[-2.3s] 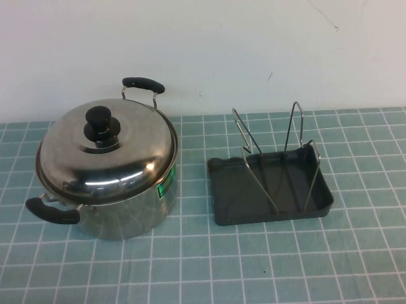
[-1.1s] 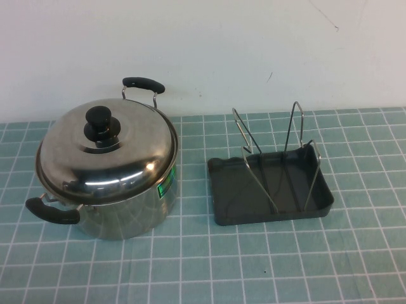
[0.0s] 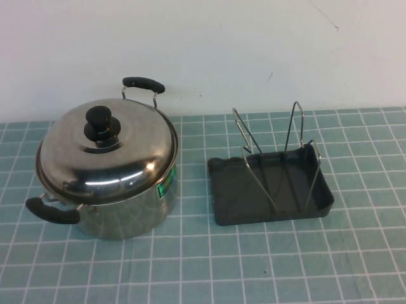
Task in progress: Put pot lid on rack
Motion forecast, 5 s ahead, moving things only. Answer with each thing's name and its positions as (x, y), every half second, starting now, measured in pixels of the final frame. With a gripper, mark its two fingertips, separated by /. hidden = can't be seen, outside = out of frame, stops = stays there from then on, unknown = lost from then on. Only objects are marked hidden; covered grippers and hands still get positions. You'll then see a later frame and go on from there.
steel pot lid with black knob: (107, 150) (107, 150) (107, 150) (107, 150) (112, 150) (112, 136) (115, 74) (237, 64) (318, 92) (362, 127) (388, 135)
steel pot with black handles: (107, 166) (107, 166) (107, 166) (107, 166) (112, 166) (115, 166) stops
robot's left gripper: outside outside outside/(31, 82) (72, 93)/(112, 105) (99, 109)/(121, 117) (103, 106)/(123, 114) (72, 12)/(98, 21) outside outside outside (393, 8)/outside

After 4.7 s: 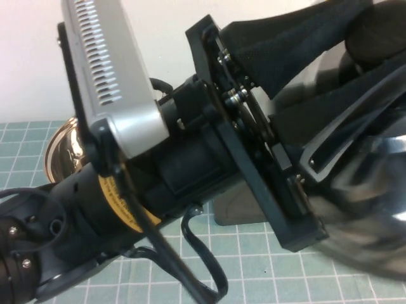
steel pot lid with black knob: (377, 136) (395, 134) (402, 122) (395, 87) (343, 61) (276, 80) (268, 104) (270, 119) (277, 130) (278, 136) (277, 138)
robot's left gripper: outside (392, 8)/outside outside (204, 81)/(205, 82) (180, 226)/(181, 226) (184, 256)/(184, 256) (183, 257)/(183, 257) (183, 258)/(183, 258) (183, 258)/(183, 258) (183, 258)/(183, 259) (174, 231)/(174, 231)
robot's right gripper: outside outside outside outside outside (269, 40)/(270, 40) (256, 71)/(257, 71) (262, 77)/(263, 78) (251, 79)/(269, 87) (277, 69)/(297, 79) (305, 48)/(314, 48)

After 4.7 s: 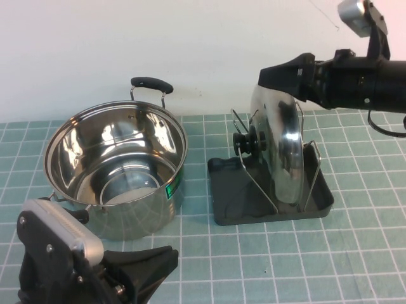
robot's left gripper: (183, 258)/(183, 259) (138, 194)/(138, 195) (47, 183)/(47, 183) outside (30, 281)/(31, 281) (29, 276)/(29, 276) (11, 275)/(12, 276) outside outside outside outside
robot's right gripper: (275, 78)/(295, 85) (361, 4)/(363, 4) outside outside outside outside stops

